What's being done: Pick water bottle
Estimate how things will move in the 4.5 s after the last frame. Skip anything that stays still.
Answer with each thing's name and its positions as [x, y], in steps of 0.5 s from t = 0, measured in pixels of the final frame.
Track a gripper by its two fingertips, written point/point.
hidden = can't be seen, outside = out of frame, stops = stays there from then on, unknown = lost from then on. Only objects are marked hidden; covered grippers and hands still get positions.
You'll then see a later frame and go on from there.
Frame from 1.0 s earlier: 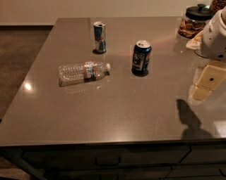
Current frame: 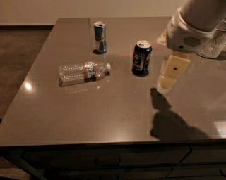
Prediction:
clear plastic water bottle: [84, 71] [84, 71] [84, 71] [84, 71] [84, 71] [84, 71] [84, 71] [84, 71] [84, 63] [85, 54]
robot gripper: [162, 91]/[159, 41] [142, 79]/[140, 34] [118, 71]/[118, 30] [105, 72]/[106, 35] [94, 77]/[95, 43] [90, 82]/[91, 51] [89, 85]/[89, 57] [88, 81]/[88, 64] [88, 71]/[89, 58] [89, 63]/[90, 50]

